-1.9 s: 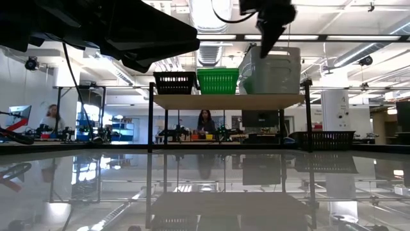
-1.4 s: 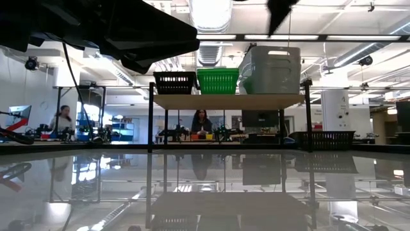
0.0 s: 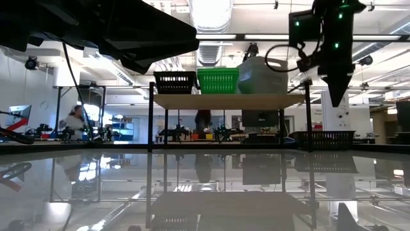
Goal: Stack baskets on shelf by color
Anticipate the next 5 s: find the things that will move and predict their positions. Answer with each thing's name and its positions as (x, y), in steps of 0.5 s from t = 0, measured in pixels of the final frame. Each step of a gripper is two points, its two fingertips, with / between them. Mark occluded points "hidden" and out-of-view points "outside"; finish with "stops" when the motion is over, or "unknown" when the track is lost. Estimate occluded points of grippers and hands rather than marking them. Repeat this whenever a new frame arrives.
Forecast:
stack of gray plastic bins: (263, 76) (263, 76) (263, 76) (263, 72) (264, 67) (270, 64) (274, 69) stops
robot's left gripper: (195, 44)/(192, 37) (195, 43)/(192, 36) (195, 44)/(193, 36) (195, 44)/(192, 37) (195, 44)/(192, 36) (195, 44)/(192, 36) (195, 44)/(192, 36) (195, 44)/(192, 36) (165, 43)/(166, 39) (152, 98)/(156, 98) (134, 77)/(150, 80)
robot's right gripper: (333, 101)/(334, 100) (290, 37)/(290, 40) (261, 52)/(260, 53) (254, 55)/(253, 58) (248, 47)/(248, 47) (261, 22)/(261, 22) (263, 51)/(263, 51) (258, 33)/(259, 36) (303, 11)/(304, 16) (345, 74)/(350, 74) (333, 96)/(344, 96)

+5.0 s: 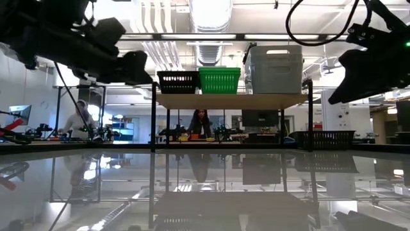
stack of gray plastic bins: (273, 71) (273, 71) (273, 71) (273, 71) (269, 71) (259, 71) (252, 71) (250, 71) (250, 71) (248, 72) (246, 73)
black slotted basket: (178, 83) (178, 83) (178, 83) (178, 83) (173, 83) (163, 83) (155, 83) stops
stack of green slotted baskets: (219, 81) (219, 81) (219, 81) (219, 81) (214, 81) (204, 81) (196, 81) stops
wooden shelf with black legs: (231, 110) (231, 110) (231, 110) (231, 110) (226, 110) (215, 110) (207, 110) stops
robot's left gripper: (134, 77)/(150, 80) (146, 87)/(159, 88) (152, 91)/(163, 91) (155, 91)/(157, 91) (148, 91)/(150, 91) (139, 89)/(141, 89) (128, 88)/(130, 88) (124, 84)/(136, 88) (122, 54)/(136, 56) (147, 63)/(138, 52) (166, 54)/(160, 47)
robot's right gripper: (333, 96)/(344, 96) (329, 99)/(338, 98) (328, 98)/(337, 98) (327, 98)/(337, 97) (327, 98)/(337, 98) (328, 98)/(338, 98) (330, 100)/(339, 100) (330, 100)/(339, 99) (386, 85)/(382, 84) (337, 75)/(335, 72) (333, 98)/(335, 98)

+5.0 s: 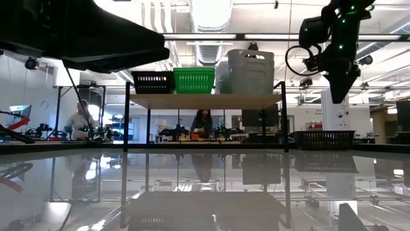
black slotted basket: (322, 141) (322, 141) (322, 141) (329, 121) (304, 109) (270, 99) (236, 90) (128, 136) (108, 139) (108, 139) (112, 139)
robot's left gripper: (166, 54)/(160, 47) (166, 51)/(161, 42) (166, 50)/(162, 40) (168, 45)/(164, 34) (175, 29)/(173, 14) (178, 7)/outside outside outside outside (92, 116)/(54, 113) (87, 143)/(74, 145)
robot's right gripper: (333, 98)/(335, 98) (319, 115)/(322, 114) (319, 133)/(320, 132) (318, 114)/(318, 114) (314, 57)/(314, 57) outside (290, 58)/(289, 58) (202, 107)/(195, 102) (261, 47)/(246, 49) (390, 50)/(367, 55) (376, 48)/(362, 50)

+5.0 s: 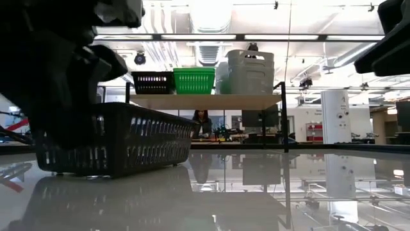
black slotted basket: (112, 139) (119, 35) (147, 31) (149, 53) (155, 64) (155, 75) (154, 78) (154, 78) (154, 78) (155, 78) (159, 77)
robot's left gripper: (87, 143)/(74, 145) (102, 18)/(102, 18) (151, 22)/(151, 22) (152, 60)/(152, 60) (157, 62)/(157, 62) (164, 62)/(162, 62) (157, 55)/(157, 55) (141, 58)/(143, 60) (115, 57)/(122, 61) (126, 74)/(132, 80) (131, 73)/(137, 78)
robot's right gripper: (376, 48)/(362, 50) (374, 49)/(364, 51) (373, 49)/(364, 51) (373, 46)/(365, 48) (373, 45)/(365, 47) (373, 45)/(365, 47) (339, 54)/(336, 55) (290, 42)/(290, 42) (285, 68)/(285, 68) (266, 66)/(266, 66) (282, 51)/(282, 51)

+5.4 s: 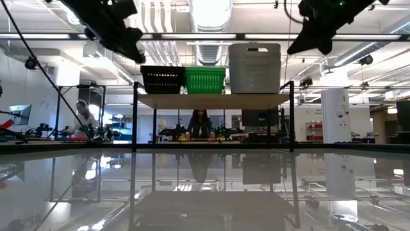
robot's left gripper: (134, 57)/(140, 60) (130, 61)/(137, 64) (147, 72)/(153, 74) (148, 57)/(155, 59) (135, 46)/(140, 44) (137, 61)/(140, 57) (123, 58)/(124, 53) (108, 63)/(107, 58) (108, 68)/(104, 63) (109, 77)/(106, 72) (110, 84)/(107, 80)
robot's right gripper: (288, 49)/(288, 49) (286, 66)/(286, 66) (286, 65)/(286, 65) (286, 62)/(286, 62) (303, 61)/(303, 61) (322, 40)/(322, 40) (322, 57)/(322, 57) (324, 57)/(324, 57) (328, 56)/(328, 56) (326, 66)/(326, 66) (326, 66)/(326, 66)

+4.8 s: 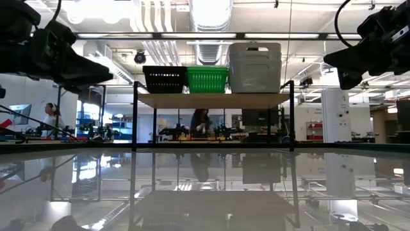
robot's left gripper: (110, 81)/(106, 77) (110, 88)/(106, 84) (110, 85)/(104, 86) (115, 59)/(110, 57) (114, 63)/(109, 59) (103, 68)/(103, 68) (99, 61)/(99, 61) (100, 67)/(100, 67) (101, 71)/(101, 71) stops

